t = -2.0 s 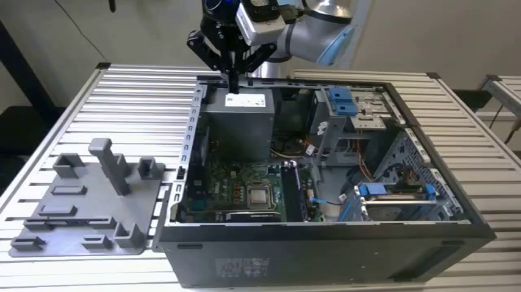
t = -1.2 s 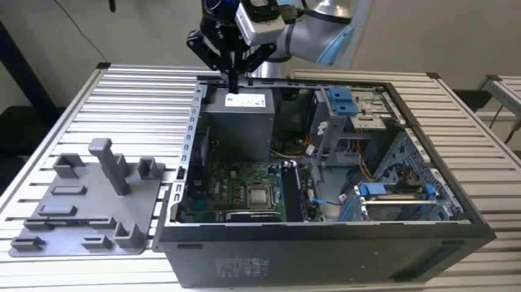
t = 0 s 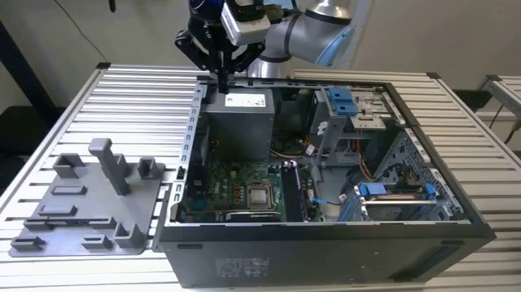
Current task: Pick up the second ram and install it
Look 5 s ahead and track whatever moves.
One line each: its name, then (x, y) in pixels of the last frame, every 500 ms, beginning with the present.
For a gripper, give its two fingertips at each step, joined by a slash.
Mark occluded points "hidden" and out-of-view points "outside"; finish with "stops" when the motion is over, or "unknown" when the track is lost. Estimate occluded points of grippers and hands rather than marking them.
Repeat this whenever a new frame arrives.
gripper: (223, 90)/(223, 90) (217, 90)/(217, 90) (210, 90)/(210, 90) (207, 91)/(206, 91) (201, 91)/(200, 91) (194, 91)/(193, 91) (188, 91)/(187, 91) (182, 91)/(181, 91) (176, 91)/(175, 91) (168, 91)/(167, 91) (160, 91)/(160, 91)

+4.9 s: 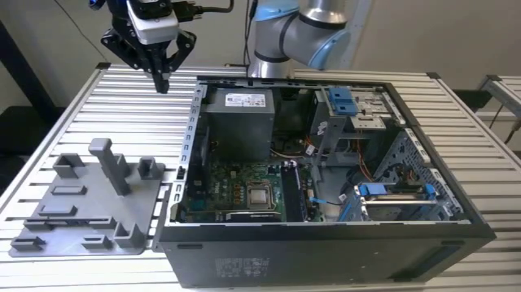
gripper: (162, 91)/(161, 91) (157, 91)/(157, 91) (152, 91)/(152, 91) (144, 91)/(143, 91) (135, 91)/(134, 91) (122, 92)/(121, 92) (110, 92)/(110, 92) (104, 92)/(104, 92) (93, 92)/(92, 92) (80, 92)/(80, 92) (68, 92)/(67, 92)

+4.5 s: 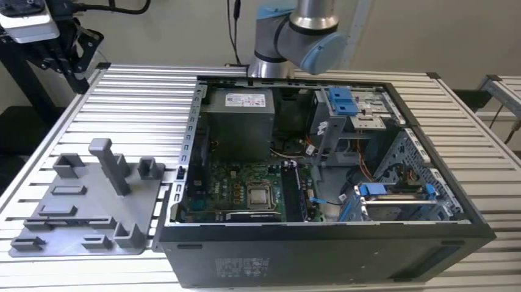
gripper: (80, 92)/(80, 92) (68, 92)/(67, 92) (57, 92)/(57, 92) (52, 92)/(52, 92) (51, 93)/(51, 93) (47, 99)/(47, 99) (41, 106)/(40, 106) (33, 114)/(32, 114) (24, 125)/(24, 125) (15, 136)/(15, 136) (9, 145)/(8, 145)

